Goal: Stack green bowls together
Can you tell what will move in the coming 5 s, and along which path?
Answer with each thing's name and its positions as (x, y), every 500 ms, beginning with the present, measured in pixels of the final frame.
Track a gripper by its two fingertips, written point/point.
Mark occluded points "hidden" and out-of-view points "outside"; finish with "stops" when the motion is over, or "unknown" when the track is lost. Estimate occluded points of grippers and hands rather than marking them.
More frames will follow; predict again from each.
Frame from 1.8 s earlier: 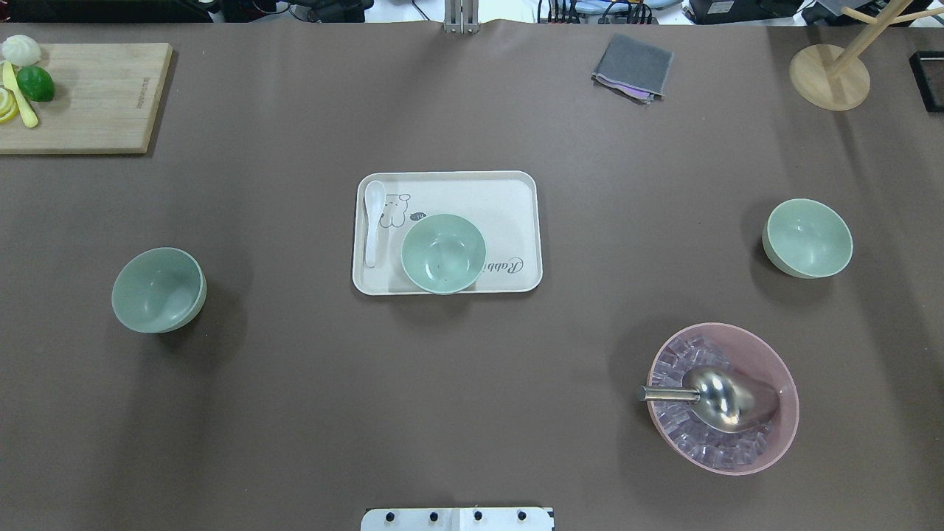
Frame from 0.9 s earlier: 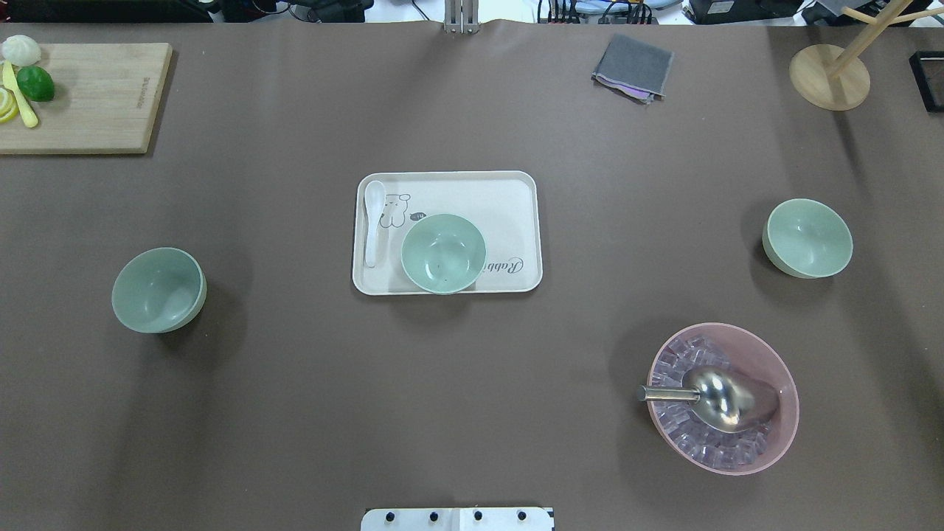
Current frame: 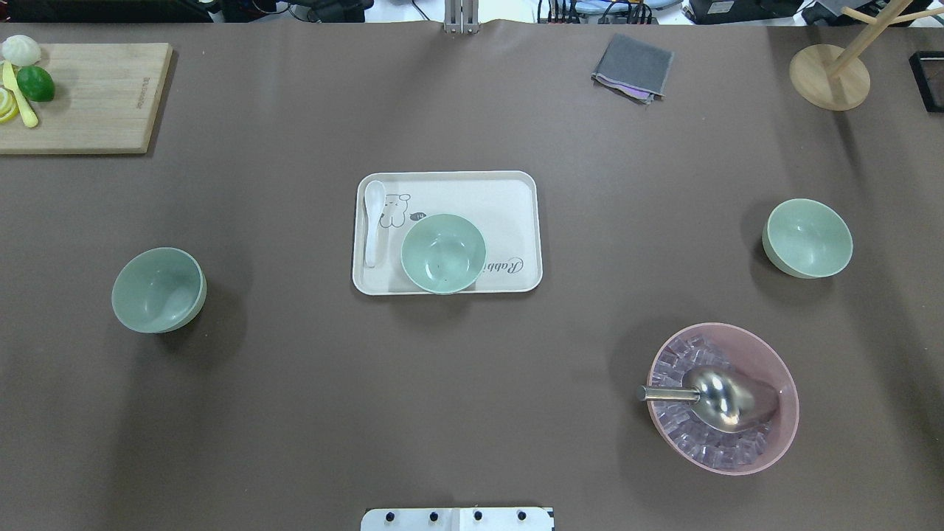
green bowl: (159, 291) (159, 291) (159, 291) (159, 291) (159, 291) (159, 291) (159, 291) (160, 291) (166, 292) (175, 279) (241, 266)
robot's left gripper: outside outside outside outside (46, 227)/(95, 230) (99, 251)/(141, 255) (118, 264)/(146, 267) (126, 270)/(147, 273) (134, 273)/(142, 274) (140, 271)/(143, 271) (165, 255)/(168, 255)
robot's right gripper: outside outside (858, 209)/(909, 203) (809, 219)/(865, 219) (824, 223)/(881, 218) (838, 220)/(894, 214) (850, 220)/(906, 214) stops

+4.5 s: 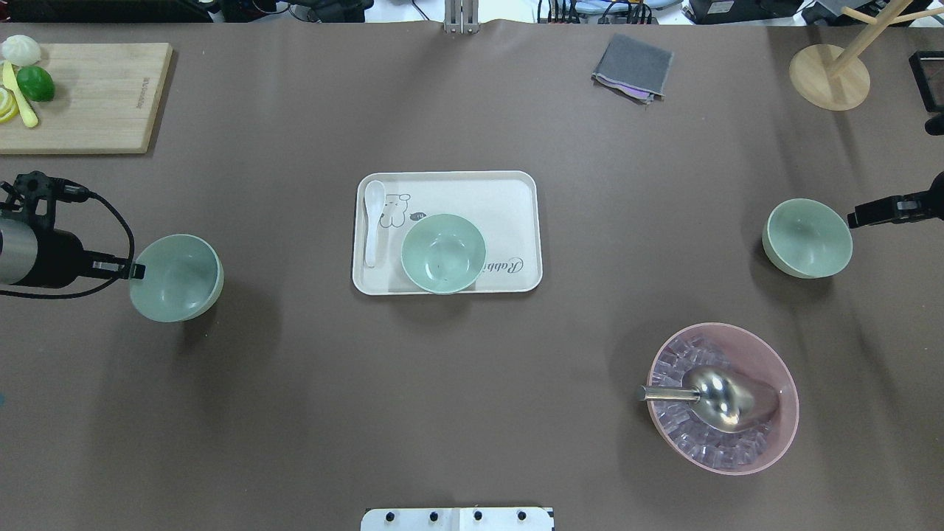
green bowl: (175, 277) (248, 264) (321, 251) (368, 244) (405, 240) (443, 235) (446, 240) (444, 246) (445, 251) stops
robot's left gripper: (142, 270)/(144, 270) (170, 253)/(172, 253) (301, 251)/(304, 250) (378, 256)/(381, 256) (403, 243)/(406, 242) (405, 241)/(407, 240) (402, 243)/(404, 242) (401, 249)/(403, 249) (404, 255)/(406, 255) stops

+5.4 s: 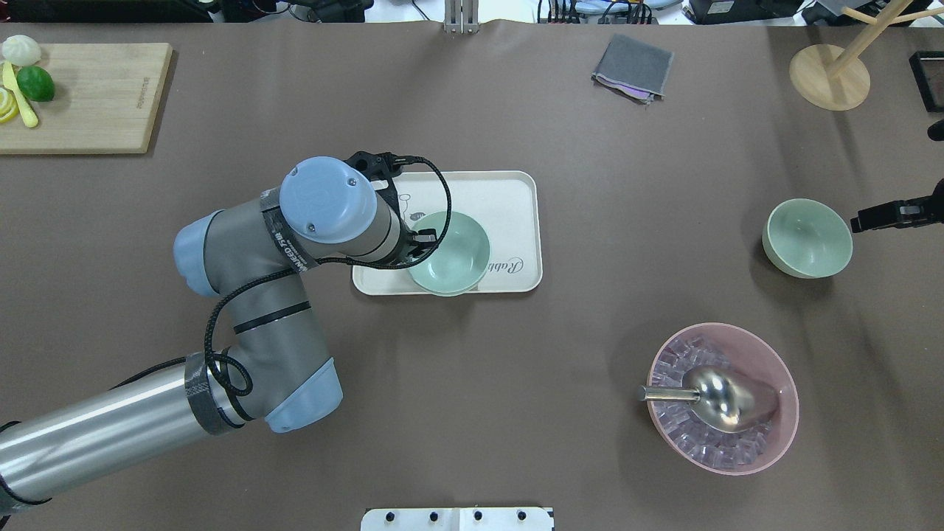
robot's left gripper: (407, 254)/(410, 254) (407, 254)/(409, 254) (408, 254)/(410, 253) (405, 252)/(422, 249) (367, 239)/(422, 229) (204, 221)/(261, 223) outside/(8, 218) outside stops
robot's right gripper: (856, 226)/(913, 220) (856, 226)/(912, 220) (856, 226)/(912, 220) (855, 225)/(912, 220) (855, 226)/(912, 220) (865, 232)/(920, 223) (855, 224)/(907, 215) (842, 222)/(891, 215) (831, 227)/(868, 223) (828, 231)/(863, 227) (831, 236)/(853, 233)

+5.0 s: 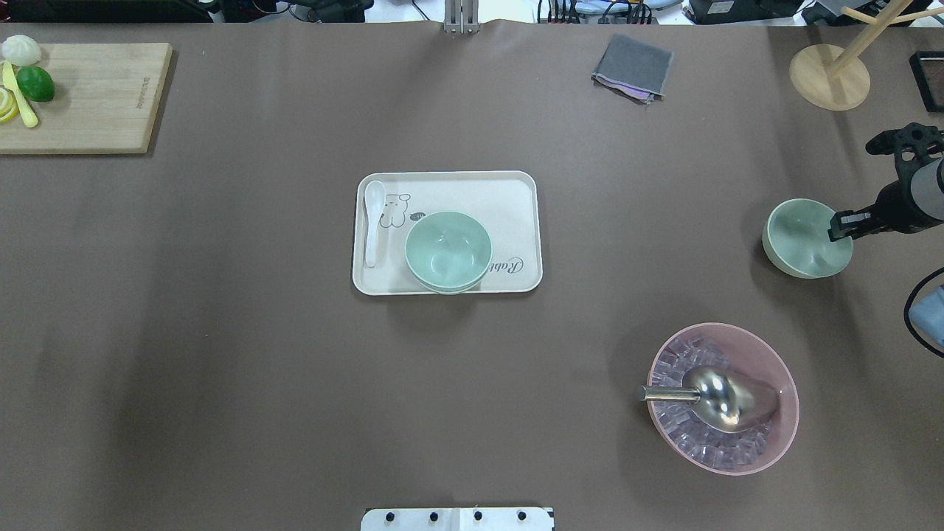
green bowl: (807, 239) (806, 239) (780, 228) (693, 190) (592, 177) (491, 199) (458, 223) (448, 235) (448, 240) stops
robot's right gripper: (830, 235)/(854, 233) (833, 239)/(849, 238) (827, 230)/(830, 230) (759, 185)/(762, 185) (613, 181)/(616, 182) (531, 210)/(533, 211) (497, 240)/(499, 241) (489, 255)/(491, 256) stops

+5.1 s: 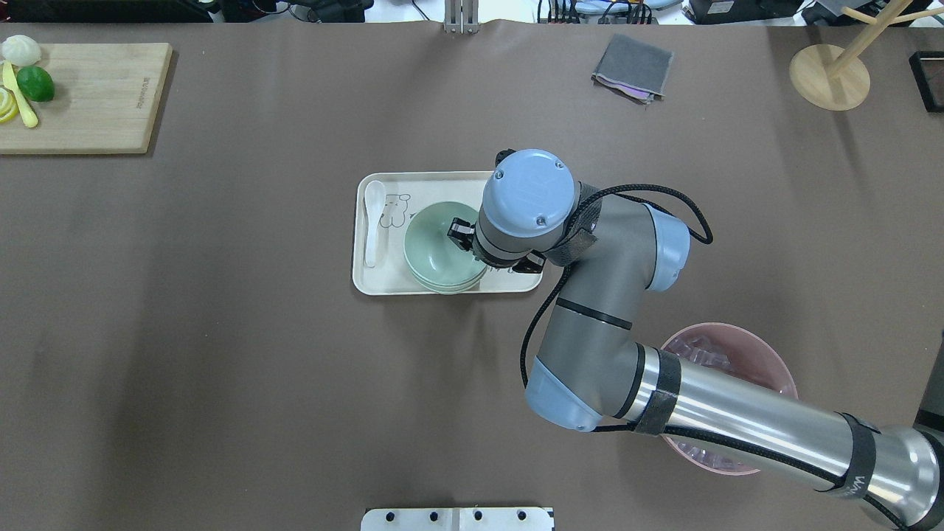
robot's right gripper: (484, 255)/(496, 260) (473, 225)/(527, 242) (555, 189)/(612, 196) (680, 175)/(740, 172) (857, 186)/(919, 174) outside outside outside outside outside outside

